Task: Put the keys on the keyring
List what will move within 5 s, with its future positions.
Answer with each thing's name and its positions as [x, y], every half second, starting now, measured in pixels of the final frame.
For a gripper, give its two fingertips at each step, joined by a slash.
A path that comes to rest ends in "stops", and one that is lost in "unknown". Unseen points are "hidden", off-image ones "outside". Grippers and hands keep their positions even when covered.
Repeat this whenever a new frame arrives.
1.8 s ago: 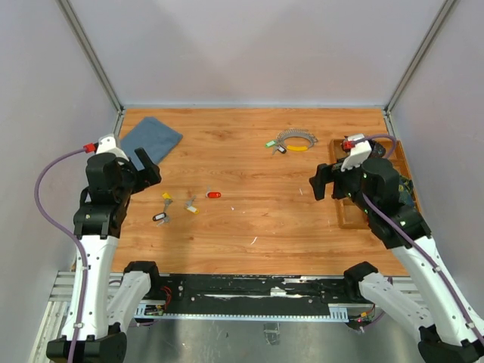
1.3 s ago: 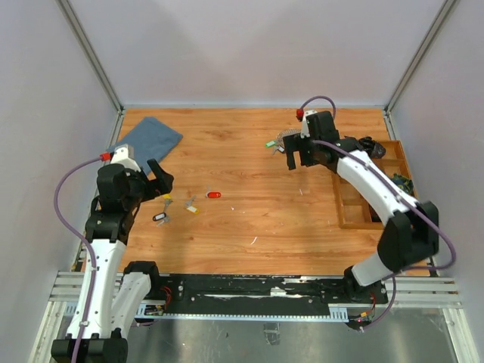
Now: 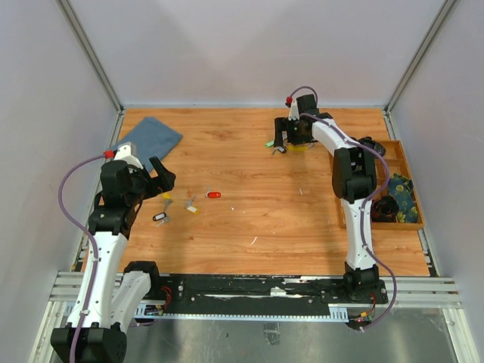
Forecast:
large metal keyring with yellow grip: [294, 141] [299, 163] [304, 185] [307, 198] [307, 198] [307, 199] [306, 211] [305, 219] stops
robot's right gripper: [275, 146]/[293, 145] [274, 171]/[290, 167] [292, 201]/[308, 199] [264, 184]/[278, 181] [264, 192]/[282, 186] [263, 203]/[281, 196] [273, 234]/[291, 226] [291, 211]/[305, 207] [293, 222]/[303, 220] [296, 223]/[299, 222] [296, 220]/[296, 220]

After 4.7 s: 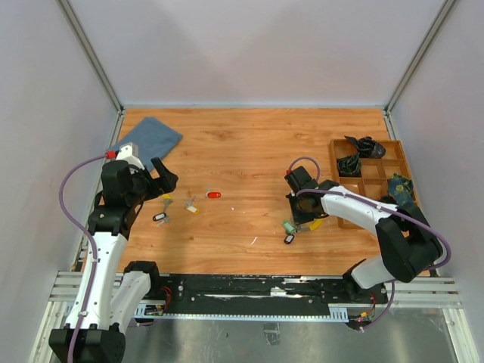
large metal keyring with yellow grip: [305, 219] [303, 216] [298, 214] [272, 219] [273, 202] [281, 200] [284, 198] [282, 211] [278, 222] stops
robot's left gripper: [153, 184]/[176, 177] [153, 184]/[177, 177] [159, 180]/[182, 176] [180, 175]/[199, 179] [227, 185]/[242, 196] [253, 183]/[268, 198] [263, 188]/[286, 207] [271, 190]/[293, 205] [235, 188]/[258, 194] [211, 197]/[233, 201] [198, 201]/[221, 204]
robot's right gripper: [297, 223]/[298, 223] [296, 218]/[296, 218] [292, 210]/[292, 210] [283, 207]/[283, 206] [279, 189]/[279, 189] [284, 186]/[284, 186] [288, 185]/[288, 185] [288, 182]/[288, 182] [290, 198]/[301, 194] [266, 232]/[279, 221] [259, 234]/[272, 223]

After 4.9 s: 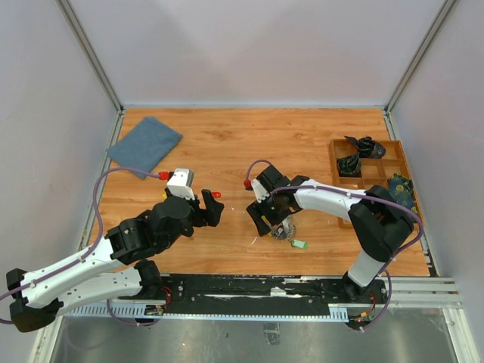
large metal keyring with yellow grip: [278, 223] [274, 229] [271, 231] [270, 231] [270, 231] [267, 225] [285, 205] [293, 200] stops
robot's left gripper: [199, 201]/[222, 203] [196, 201]/[220, 204] [189, 199]/[214, 201] [178, 201]/[202, 201] [180, 201]/[204, 201] stops
robot's right gripper: [260, 235]/[273, 223] [257, 244]/[269, 236] [225, 229]/[236, 225] [234, 219]/[244, 211] [250, 237]/[263, 225] [241, 227]/[255, 216] [277, 199]/[296, 195] [271, 198]/[286, 192] [265, 205]/[282, 197] [267, 200]/[277, 194] [269, 197]/[272, 195]

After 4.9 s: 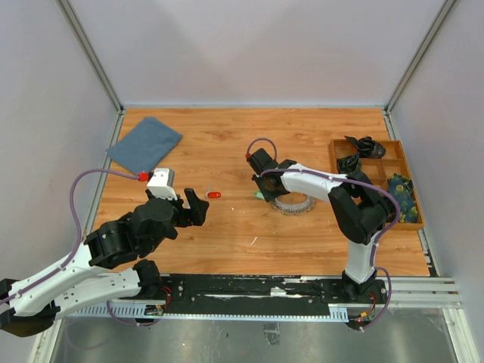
large metal keyring with yellow grip: [291, 200] [289, 201] [288, 201] [289, 201] [289, 201] [290, 200] [288, 201] [276, 198] [267, 193] [259, 191] [262, 186]
robot's left gripper: [183, 201]/[208, 201] [183, 201]/[208, 201] [195, 203]/[218, 207] [197, 203]/[220, 208] [197, 204]/[220, 208] [197, 203]/[220, 208] [196, 203]/[220, 208] [200, 201]/[222, 207] [217, 195]/[238, 207] [231, 176]/[245, 191] [245, 182]/[251, 194]
robot's right gripper: [269, 198]/[273, 196] [267, 197]/[270, 196] [267, 191]/[269, 189] [266, 201]/[270, 197] [266, 201]/[271, 195] [268, 204]/[271, 199] [267, 202]/[267, 202] [267, 190]/[267, 190] [262, 180]/[262, 180] [262, 170]/[262, 169] [264, 162]/[264, 162]

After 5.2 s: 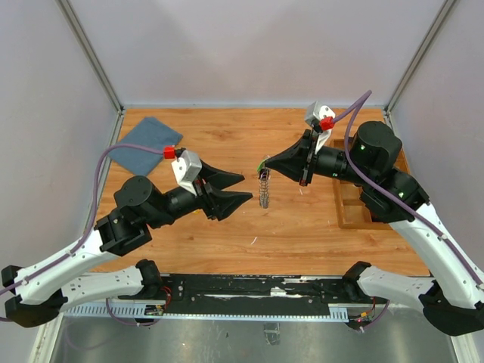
large metal keyring with yellow grip: [264, 184] [269, 179] [271, 181] [269, 178] [266, 167] [264, 161] [261, 160] [259, 173] [251, 193] [243, 197] [234, 189]
robot's left gripper: [244, 178]/[252, 193] [250, 169]/[258, 185] [256, 176]/[262, 188] [255, 170]/[268, 193] [258, 166]/[276, 186] [253, 164]/[270, 175] [254, 161]/[264, 167] [254, 163]/[259, 167] [255, 177]/[256, 178] [247, 179]/[249, 181] [239, 173]/[240, 174]
robot's right gripper: [266, 162]/[266, 162] [268, 161]/[268, 161] [269, 161]/[269, 161] [268, 161]/[268, 161] [267, 151]/[267, 150] [265, 144]/[265, 144] [262, 142]/[263, 141] [263, 143]/[264, 142] [275, 150]/[282, 144] [281, 173]/[285, 167] [271, 176]/[278, 169]

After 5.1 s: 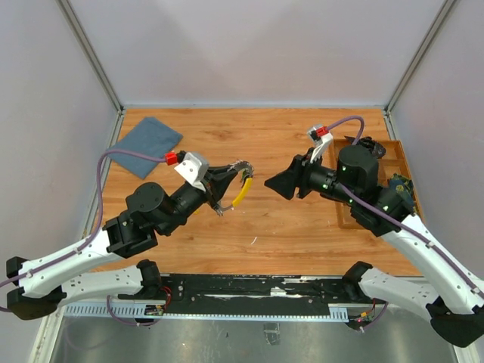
large metal keyring with yellow grip: [232, 187] [229, 176] [229, 174] [239, 175] [251, 177] [262, 183] [273, 190] [282, 207] [282, 212] [281, 212] [287, 194]
robot's left gripper: [235, 168]/[236, 169] [229, 156]/[230, 157] [229, 155]/[231, 156] [229, 156]/[238, 161] [221, 165]/[232, 177] [201, 165]/[212, 174] [218, 171]/[229, 181] [212, 169]/[222, 177] [215, 174]/[225, 182] [229, 191]/[235, 198] [240, 184]/[245, 190]
robot's right gripper: [266, 181]/[275, 176] [242, 180]/[252, 179] [230, 176]/[236, 176] [234, 170]/[237, 169] [263, 154]/[266, 150] [273, 165]/[275, 160] [283, 153]/[285, 148] [290, 196]/[291, 191] [289, 201]/[291, 197] [285, 201]/[287, 197] [294, 181]/[297, 177]

